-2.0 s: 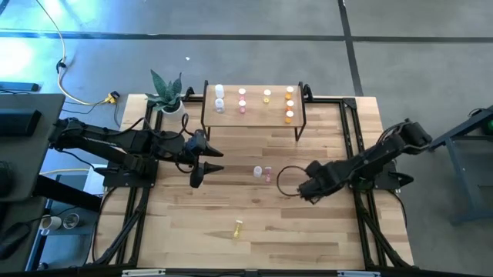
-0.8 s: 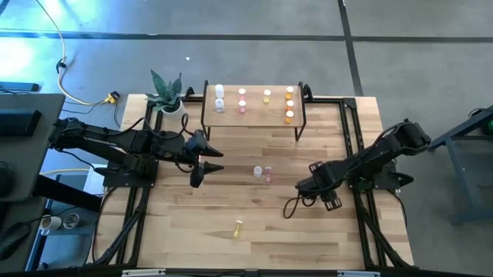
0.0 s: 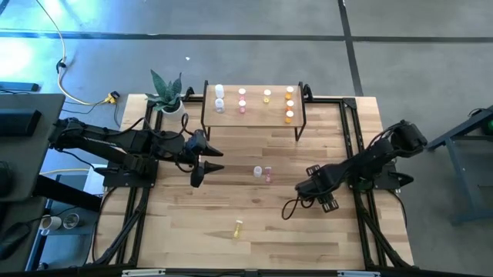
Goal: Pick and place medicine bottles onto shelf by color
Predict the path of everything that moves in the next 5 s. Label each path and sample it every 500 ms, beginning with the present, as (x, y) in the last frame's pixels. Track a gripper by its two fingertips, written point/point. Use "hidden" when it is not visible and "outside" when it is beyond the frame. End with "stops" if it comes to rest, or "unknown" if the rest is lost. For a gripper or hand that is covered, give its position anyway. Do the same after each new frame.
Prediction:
yellow medicine bottle with white cap: hidden hidden hidden hidden hidden (244, 162) (239, 166) (239, 171) stops
robot's left gripper: (223, 156)/(224, 167) (223, 156)/(224, 167) (222, 150)/(223, 161) (213, 131)/(215, 143) (210, 126)/(212, 139) (211, 133)/(211, 147) (213, 146)/(210, 160) (229, 158)/(226, 170) (238, 166)/(236, 178) (243, 169)/(242, 179) (244, 169)/(243, 178)
robot's right gripper: (320, 197)/(317, 189) (318, 195)/(317, 191) (307, 200)/(307, 196) (277, 195)/(278, 191) (251, 169)/(253, 166) (241, 152)/(243, 151) (237, 158)/(238, 161) (236, 165)/(238, 169) stops

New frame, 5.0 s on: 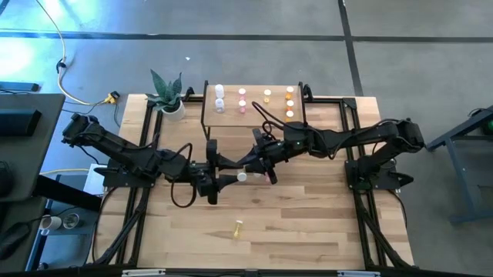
yellow medicine bottle with white cap: (242, 174) (242, 173) (242, 173) (242, 172) (241, 169) (242, 157) (244, 151) (246, 147) (248, 144) stops
robot's left gripper: (244, 169)/(243, 178) (245, 167)/(245, 177) (247, 167)/(246, 173) (246, 168)/(246, 172) (245, 163)/(245, 167) (244, 153)/(245, 158) (245, 136)/(246, 141) (250, 135)/(251, 139) (252, 143)/(252, 147) stops
robot's right gripper: (237, 165)/(238, 169) (237, 165)/(238, 168) (237, 166)/(238, 169) (236, 164)/(238, 167) (234, 147)/(236, 154) (237, 116)/(239, 122) (253, 94)/(253, 92) (268, 95)/(266, 87) (264, 123)/(260, 114) (252, 138)/(248, 129) (247, 145)/(243, 136)

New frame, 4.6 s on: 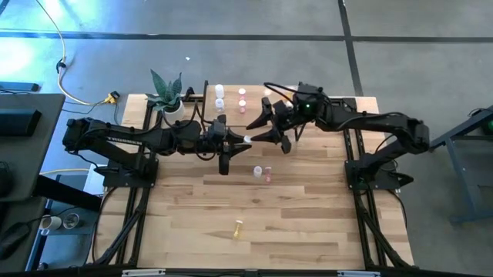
yellow medicine bottle with white cap: (247, 143) (248, 143) (248, 142) (249, 139) (254, 130) (273, 107) (287, 91) (280, 97) (273, 101) (267, 101) (264, 106)
robot's left gripper: (251, 141)/(252, 145) (251, 141)/(252, 146) (251, 139)/(252, 143) (251, 139)/(252, 143) (248, 134)/(251, 144) (245, 123)/(249, 132) (228, 98)/(233, 108) (213, 82)/(219, 91) stops
robot's right gripper: (251, 139)/(247, 130) (247, 145)/(243, 136) (247, 144)/(244, 137) (246, 143)/(244, 139) (250, 132)/(249, 127) (268, 108)/(268, 103) (288, 86)/(290, 82) (282, 92)/(285, 90) (266, 101)/(270, 100) (258, 98)/(263, 97) (261, 104)/(266, 103)

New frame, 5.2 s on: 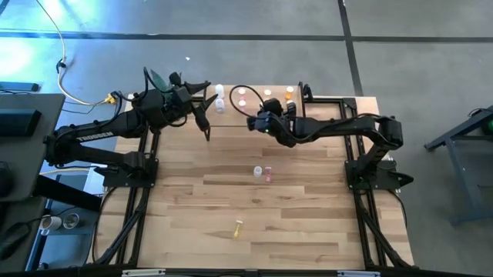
robot's left gripper: (211, 84)/(218, 94) (212, 84)/(218, 94) (212, 85)/(218, 95) (211, 85)/(218, 95) (211, 85)/(218, 95) (211, 85)/(218, 95) (211, 85)/(218, 95) (211, 85)/(218, 95) (211, 85)/(218, 95) (211, 85)/(218, 95) (215, 96)/(220, 106)

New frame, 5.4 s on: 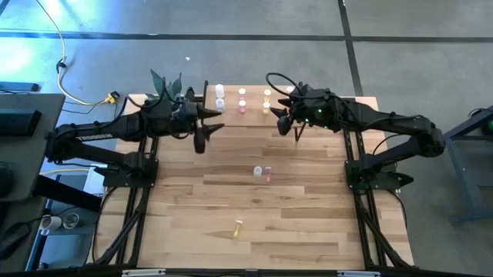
robot's left gripper: (222, 114)/(224, 124) (220, 138)/(222, 148) (206, 155)/(209, 163) (203, 150)/(206, 159) (203, 149)/(206, 159) (203, 149)/(206, 159) (203, 149)/(206, 159) (203, 149)/(206, 159) (203, 149)/(206, 159) (203, 150)/(206, 159) (204, 154)/(205, 163)
robot's right gripper: (271, 108)/(277, 101) (277, 129)/(280, 120) (281, 152)/(283, 143) (275, 164)/(279, 158) (260, 163)/(265, 156) (261, 170)/(269, 165) (264, 177)/(273, 174) (264, 179)/(273, 176) (264, 179)/(273, 176) (267, 179)/(271, 178) (272, 184)/(276, 182)

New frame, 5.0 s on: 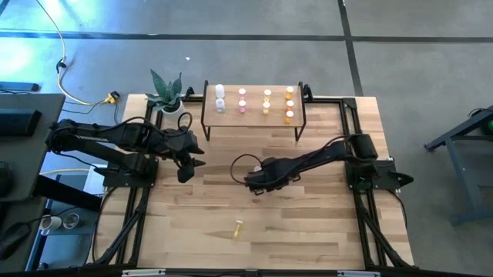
pink medicine bottle with white cap: hidden hidden (249, 143) (236, 126) (232, 123) (232, 123) (231, 121) (231, 120) (232, 120) (234, 121) (240, 124)
robot's left gripper: (204, 154)/(205, 163) (206, 153)/(207, 163) (215, 144)/(217, 153) (224, 132)/(224, 142) (230, 124)/(231, 135) (234, 117)/(236, 127) (235, 117)/(236, 126) (235, 119)/(236, 124) (235, 119)/(236, 124) (231, 120)/(233, 124) (239, 123)/(241, 127)
robot's right gripper: (272, 184)/(276, 182) (265, 170)/(270, 169) (248, 150)/(252, 147) (236, 135)/(238, 131) (233, 132)/(234, 127) (233, 131)/(233, 126) (232, 130)/(232, 125) (233, 129)/(233, 124) (235, 134)/(235, 125) (252, 117)/(255, 107) (243, 104)/(244, 91)

